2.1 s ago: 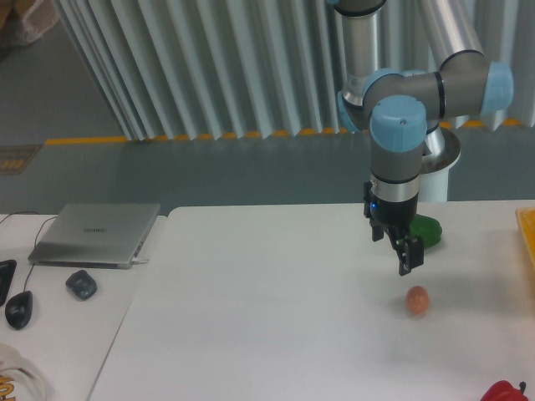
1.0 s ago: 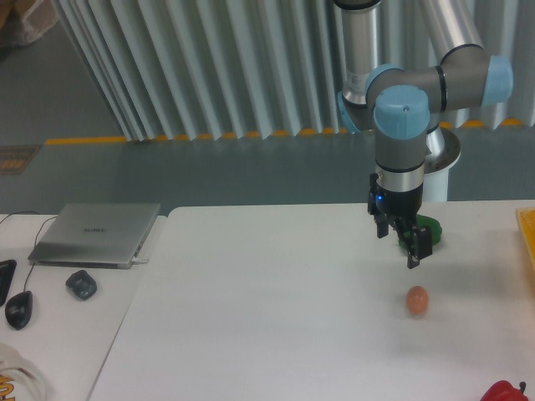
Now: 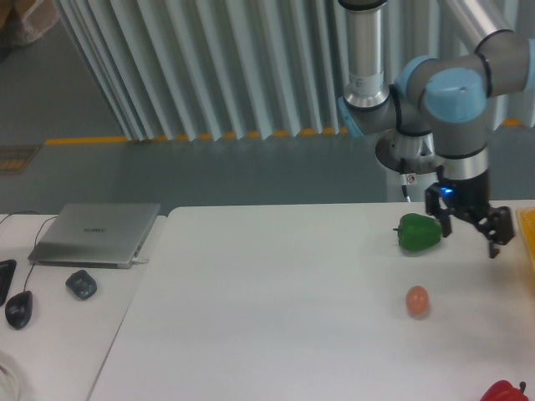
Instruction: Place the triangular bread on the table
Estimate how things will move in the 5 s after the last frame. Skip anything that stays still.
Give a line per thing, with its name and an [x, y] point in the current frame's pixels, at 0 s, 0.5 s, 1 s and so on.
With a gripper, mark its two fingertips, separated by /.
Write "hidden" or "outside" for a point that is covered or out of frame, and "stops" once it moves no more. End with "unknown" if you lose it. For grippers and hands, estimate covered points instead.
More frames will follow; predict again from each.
gripper: [497, 253]/[452, 235] outside/[504, 246] outside outside outside outside outside outside outside outside outside

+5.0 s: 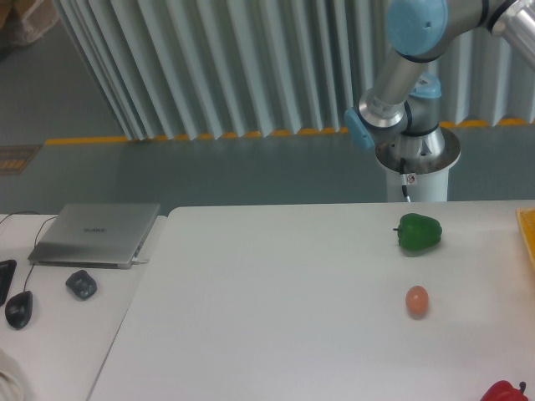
triangular bread: hidden hidden hidden hidden hidden hidden [469, 292] [450, 300] [433, 296] [426, 313] [420, 314]
brown egg: [417, 300] [417, 300] [417, 300] [417, 300] [417, 300] [417, 300] [417, 300] [417, 300] hidden [408, 292] [394, 272]
gripper: outside outside outside outside outside outside [492, 268]/[487, 266] [458, 285]/[453, 283] [441, 285]/[437, 282] [465, 287]/[422, 265] [463, 276]/[431, 247]

